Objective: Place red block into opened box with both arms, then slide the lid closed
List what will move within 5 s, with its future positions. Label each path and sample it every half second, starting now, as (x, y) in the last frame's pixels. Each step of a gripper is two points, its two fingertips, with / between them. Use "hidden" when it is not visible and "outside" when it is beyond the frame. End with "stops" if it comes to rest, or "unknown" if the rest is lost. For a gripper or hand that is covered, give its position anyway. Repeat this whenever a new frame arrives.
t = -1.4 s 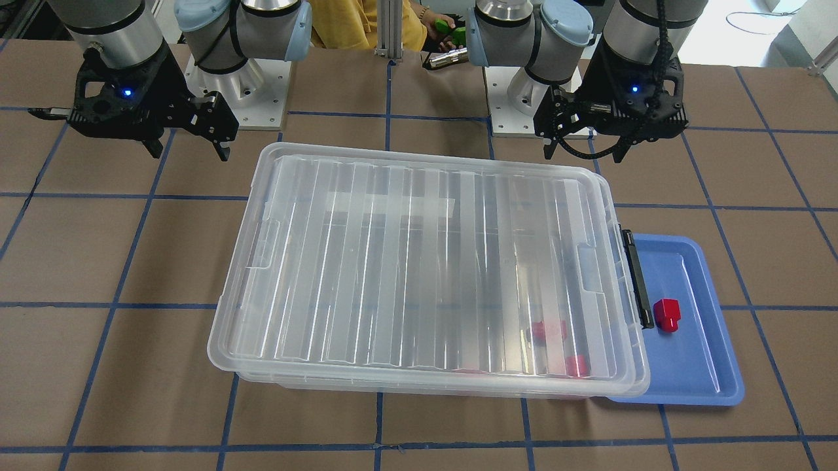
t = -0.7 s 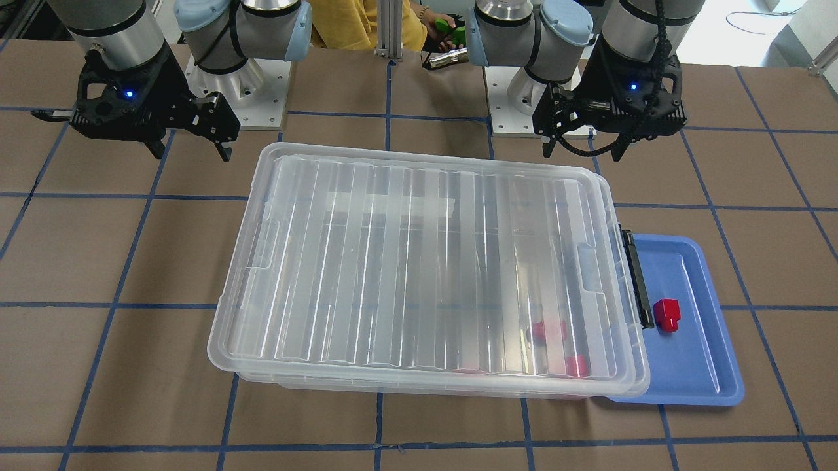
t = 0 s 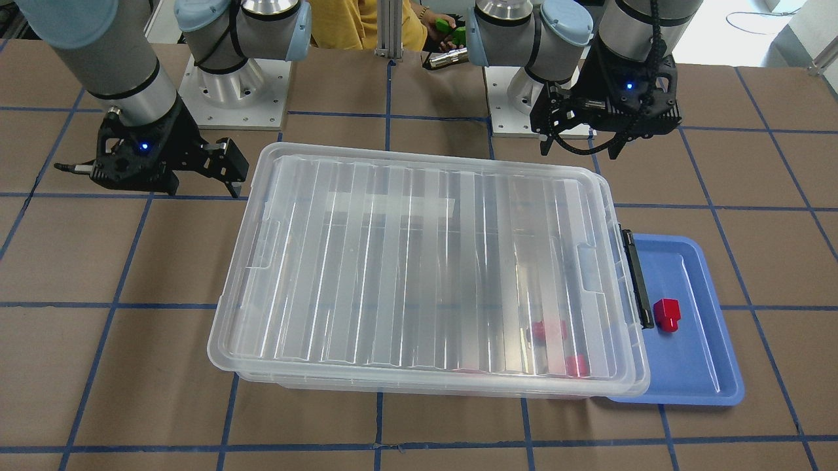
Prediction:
clear plastic lid: (429, 263) (429, 263) (429, 263) (429, 263) (415, 263) (401, 263) (386, 263) (368, 263) (350, 263) (336, 262) (322, 262)
robot's right gripper: (235, 193)/(177, 190) (242, 220)/(186, 216) (255, 233)/(200, 231) (248, 239)/(193, 236) (246, 245)/(192, 241) (243, 247)/(188, 243) (216, 249)/(161, 246) (192, 250)/(136, 246) (177, 250)/(119, 247) (168, 250)/(109, 247) (142, 248)/(82, 246)

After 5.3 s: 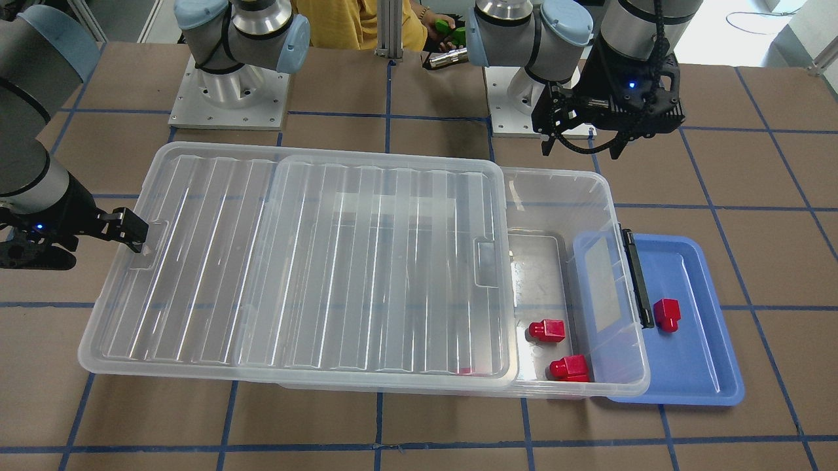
robot's left gripper: (608, 156)/(547, 152) (608, 156)/(547, 152) (609, 156)/(547, 152) (609, 156)/(547, 152) (621, 159)/(559, 155) (688, 198)/(630, 187) (728, 252)/(678, 236) (720, 294)/(675, 281) (704, 311)/(663, 302) (687, 318)/(652, 312) (679, 319)/(662, 316)
robot's right gripper: (137, 247)/(77, 245) (137, 245)/(77, 242) (125, 233)/(61, 232) (119, 204)/(49, 201) (142, 188)/(68, 186) (145, 180)/(72, 178) (170, 169)/(98, 168) (194, 166)/(122, 167) stops

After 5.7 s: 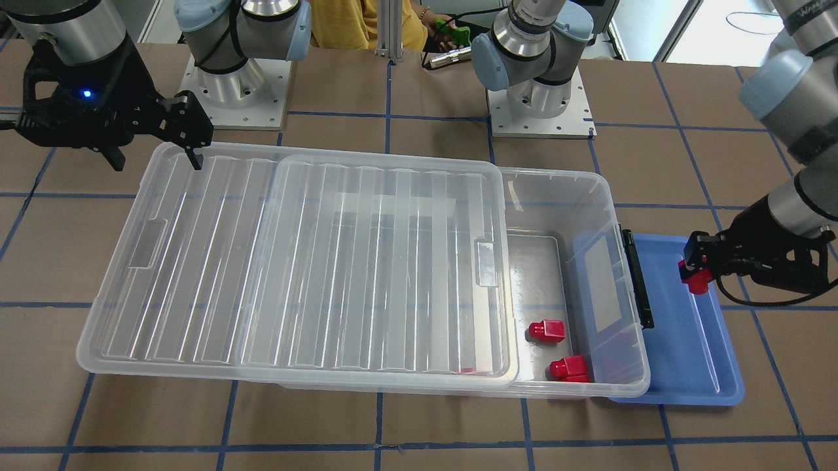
red block: (695, 276) (618, 249) (590, 254) (569, 262) (555, 269) (550, 275) (544, 276) (538, 277) (532, 277) stops
robot's left gripper: (695, 279)/(677, 276) (622, 249)/(602, 245) (581, 260)/(563, 258) (560, 264)/(543, 263) (562, 269)/(545, 267) (554, 272)/(537, 272) (548, 274)/(532, 273) (549, 275)/(528, 274) (566, 276)/(529, 275) (600, 251)/(547, 249) (620, 187)/(558, 182)
robot's right gripper: (197, 165)/(125, 165) (197, 165)/(125, 166) (197, 165)/(126, 166) (200, 166)/(129, 167) (201, 167)/(131, 168) (202, 167)/(132, 168) (203, 168)/(133, 169) (203, 168)/(133, 169) (201, 170)/(132, 171) (180, 185)/(111, 184) (104, 202)/(38, 196)

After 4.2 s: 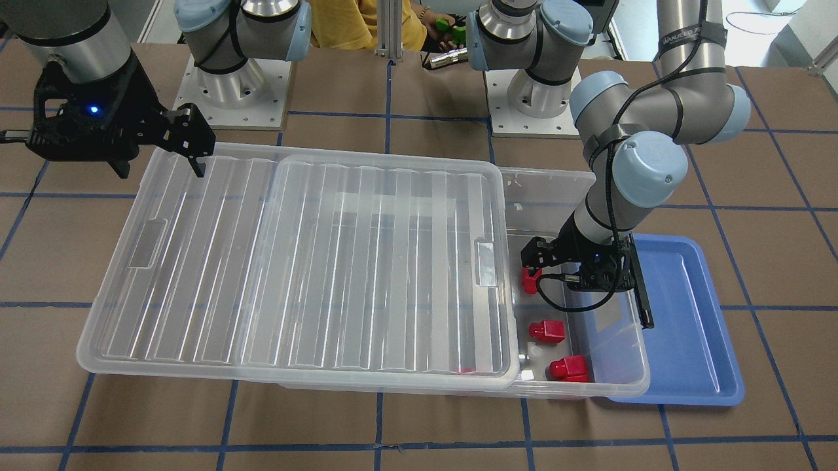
clear plastic lid: (314, 262) (314, 262) (314, 262) (314, 262) (317, 262) (320, 262) (337, 262) (370, 263) (395, 263) (414, 263) (424, 263)
robot's left gripper: (575, 273)/(532, 272) (612, 232)/(556, 230) (616, 179)/(553, 174) (608, 180)/(546, 173) (613, 176)/(550, 170) (620, 171)/(557, 166) stops
robot's right gripper: (199, 172)/(130, 173) (154, 192)/(86, 188) (91, 207)/(25, 201) (89, 224)/(27, 219) (111, 236)/(53, 231) (120, 239)/(62, 235) (144, 242)/(87, 241) (178, 243)/(121, 242) (207, 240)/(150, 243) (224, 238)/(167, 242) (235, 237)/(178, 243)

